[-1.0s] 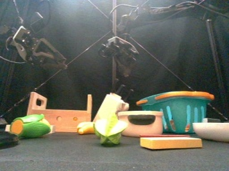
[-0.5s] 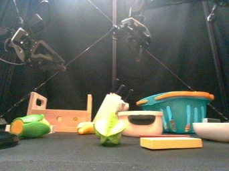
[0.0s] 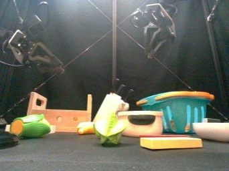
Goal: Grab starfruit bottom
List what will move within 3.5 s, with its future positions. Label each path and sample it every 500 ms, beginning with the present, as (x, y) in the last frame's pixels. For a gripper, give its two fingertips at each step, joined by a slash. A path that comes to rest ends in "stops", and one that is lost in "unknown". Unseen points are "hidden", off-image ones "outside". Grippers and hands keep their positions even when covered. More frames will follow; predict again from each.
left gripper: (63, 73)/(64, 71) (60, 71)/(61, 69) (71, 69)/(73, 67) (92, 87)/(95, 85) (104, 114)/(107, 112) (104, 121)/(108, 120) (104, 124)/(108, 123) (103, 130)/(107, 129)
right gripper: (148, 58)/(151, 58) (150, 70)/(152, 71) (165, 73)/(167, 75) (164, 67)/(166, 70) (166, 74)/(169, 76) (167, 76)/(170, 78) (168, 77)/(170, 80) (168, 77)/(170, 80)

